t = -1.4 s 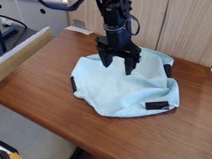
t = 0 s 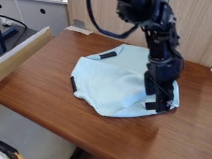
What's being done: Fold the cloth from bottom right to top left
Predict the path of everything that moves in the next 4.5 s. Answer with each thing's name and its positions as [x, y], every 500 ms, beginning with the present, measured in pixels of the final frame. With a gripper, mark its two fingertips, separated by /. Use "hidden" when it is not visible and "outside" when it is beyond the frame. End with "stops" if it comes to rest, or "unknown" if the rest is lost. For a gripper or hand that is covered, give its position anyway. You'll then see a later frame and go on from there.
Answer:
light blue cloth: [125, 82] [125, 81] [125, 81] [126, 81] [126, 82] [125, 77] [124, 70] [121, 69] [120, 69] [119, 70]
black robot gripper: [149, 95]/[159, 112] [151, 100]/[160, 114] [152, 105]/[161, 116] [154, 106]/[158, 113] [154, 107]/[157, 114] [152, 80]/[155, 86] [138, 51]/[141, 55] [123, 53]/[126, 57] [118, 57]/[120, 60] [114, 60]/[119, 65]

